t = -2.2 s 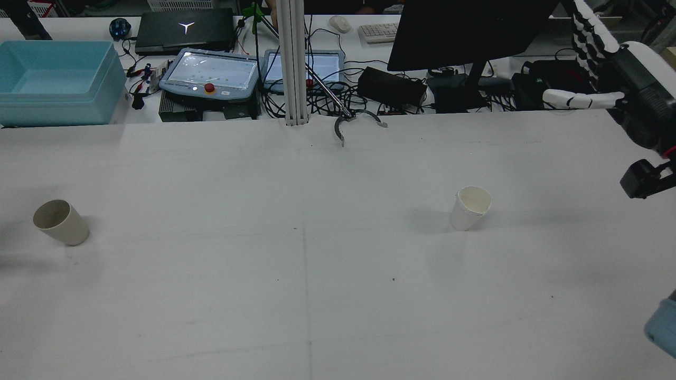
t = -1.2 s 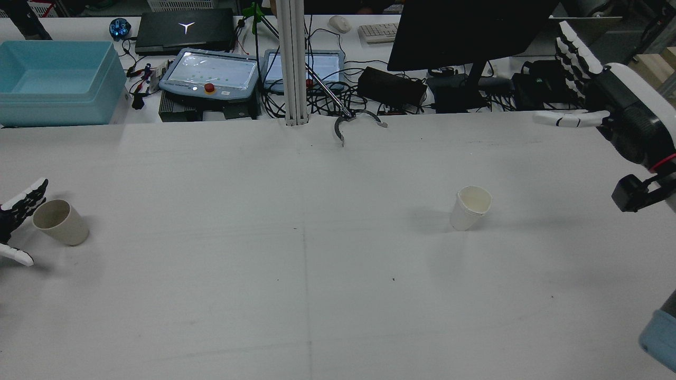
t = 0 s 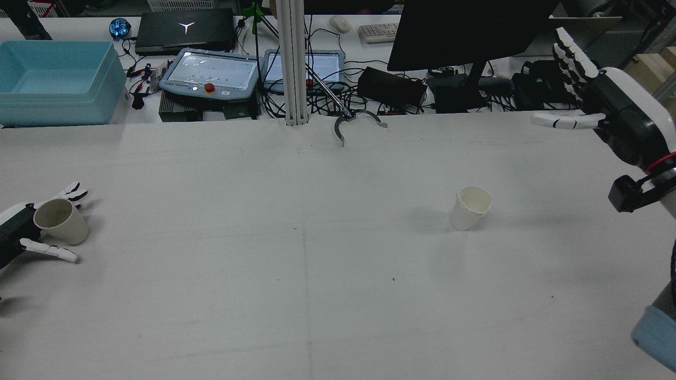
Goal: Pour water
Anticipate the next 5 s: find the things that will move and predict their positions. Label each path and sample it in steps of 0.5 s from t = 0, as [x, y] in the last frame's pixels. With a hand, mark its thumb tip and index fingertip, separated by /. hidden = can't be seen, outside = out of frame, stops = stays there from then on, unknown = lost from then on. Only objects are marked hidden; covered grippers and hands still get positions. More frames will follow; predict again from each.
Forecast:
beige paper cup: [61, 223] [49, 229] [39, 226] [45, 223] [63, 221] [59, 222] [53, 225] [47, 229] [45, 230] [44, 231] [80, 224]
white paper cup: [470, 208] [470, 208] [470, 208] [470, 208] [470, 208] [470, 208] [470, 208] [470, 208] [466, 206] [461, 205] [471, 162]
left robot hand: [77, 259]/[79, 183] [74, 250]/[80, 223] [67, 247]/[72, 223] [74, 244]/[79, 222] [91, 244]/[98, 222] [88, 245]/[94, 223] [82, 249]/[87, 227] [76, 253]/[82, 231] [74, 254]/[81, 232] [72, 255]/[79, 233] [107, 248]/[114, 226]
right robot hand: [531, 118]/[558, 28] [531, 119]/[558, 29] [529, 119]/[555, 30] [516, 125]/[539, 41] [490, 150]/[509, 76] [474, 195]/[491, 129] [471, 218]/[484, 155] [464, 225]/[475, 165] [460, 220]/[457, 177] [456, 216]/[438, 189] [463, 173]/[444, 148]

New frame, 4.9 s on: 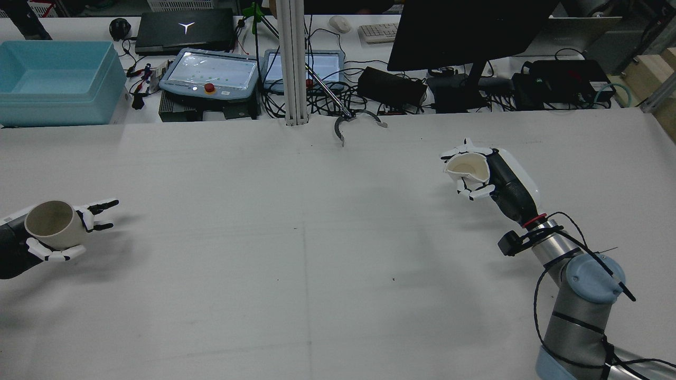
beige paper cup: [56, 225] [174, 218] [292, 245] [314, 249] [325, 251] [287, 235] [236, 216] [196, 201] hidden hidden hidden
white paper cup: [467, 172] [486, 124] [462, 112] [411, 154] [359, 202] [382, 181] [424, 143] [467, 115] [515, 118] [531, 122] [526, 127]
left robot hand: [84, 249]/[91, 227] [195, 245]/[204, 223] [308, 273]/[319, 251] [328, 278]/[340, 255] [338, 280]/[350, 256] [301, 263]/[312, 240] [253, 242]/[262, 220] [215, 225]/[224, 205] outside outside outside
right robot hand: [459, 182]/[441, 157] [475, 136]/[456, 110] [449, 130]/[429, 99] [405, 178]/[377, 127] [361, 232]/[322, 159] [381, 208]/[347, 139] [417, 165]/[391, 106] [456, 132]/[437, 80] [504, 132]/[488, 79] [519, 135]/[506, 82] [514, 139]/[502, 86]

